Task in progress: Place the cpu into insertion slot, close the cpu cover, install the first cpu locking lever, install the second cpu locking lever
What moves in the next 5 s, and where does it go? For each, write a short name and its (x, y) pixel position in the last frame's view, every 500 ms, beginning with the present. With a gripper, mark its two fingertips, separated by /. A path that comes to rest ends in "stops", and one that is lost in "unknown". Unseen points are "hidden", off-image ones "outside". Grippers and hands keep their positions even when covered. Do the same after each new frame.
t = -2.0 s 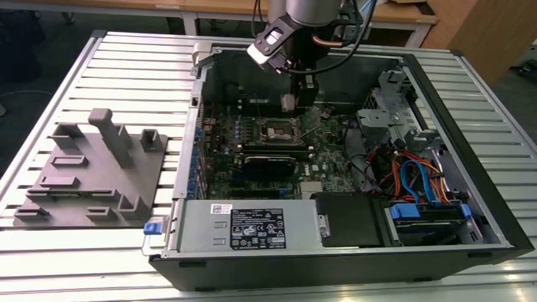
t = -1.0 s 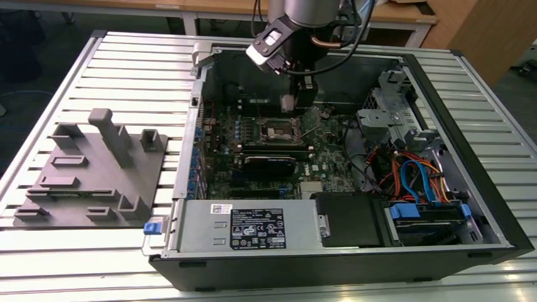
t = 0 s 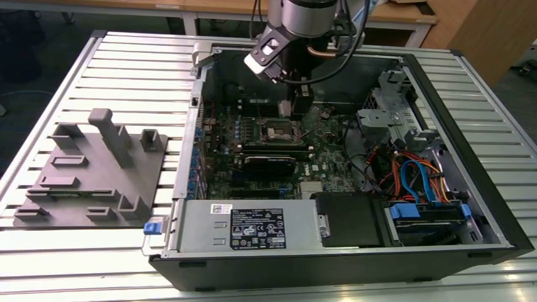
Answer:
cpu chip: (294, 114) (291, 118) (290, 121) (289, 124) (289, 124) (289, 125) (289, 125) (289, 125) (288, 126) stops
gripper: (293, 123)/(291, 107) (290, 126)/(288, 110) (289, 129)/(286, 113) (288, 132)/(286, 116) (288, 133)/(286, 116) (288, 133)/(286, 117) (288, 133)/(286, 117) (288, 133)/(286, 117) (288, 134)/(286, 118) (287, 136)/(285, 120) (285, 137)/(283, 122)

